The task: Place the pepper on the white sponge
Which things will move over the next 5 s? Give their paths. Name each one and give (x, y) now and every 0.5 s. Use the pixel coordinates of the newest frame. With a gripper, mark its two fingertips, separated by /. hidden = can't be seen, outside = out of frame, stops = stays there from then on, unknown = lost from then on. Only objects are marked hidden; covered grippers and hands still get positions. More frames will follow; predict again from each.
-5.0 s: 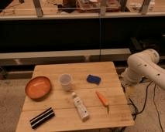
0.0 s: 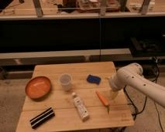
robot's right gripper: (110, 97)/(105, 79) (109, 98)/(104, 80) (107, 98)/(103, 81) (106, 99)/(103, 82) (106, 99)/(102, 82) stops

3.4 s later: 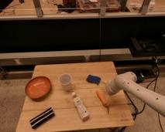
robot's right gripper: (105, 99)/(101, 83) (105, 100)/(101, 83) (105, 100)/(102, 83) (105, 100)/(102, 83) (105, 100)/(102, 83) (105, 100)/(102, 83) (105, 100)/(102, 83) (106, 100)/(102, 83) (111, 96)/(106, 77) (113, 92)/(108, 72) (109, 95)/(107, 76)

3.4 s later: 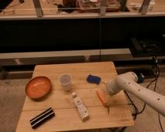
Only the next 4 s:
robot's right gripper: (105, 100)/(102, 83) (109, 97)/(105, 79) (113, 92)/(108, 72) (111, 94)/(107, 74) (108, 98)/(109, 80) (106, 98)/(109, 81) (104, 99)/(108, 83) (103, 100)/(108, 85) (102, 101)/(107, 87)

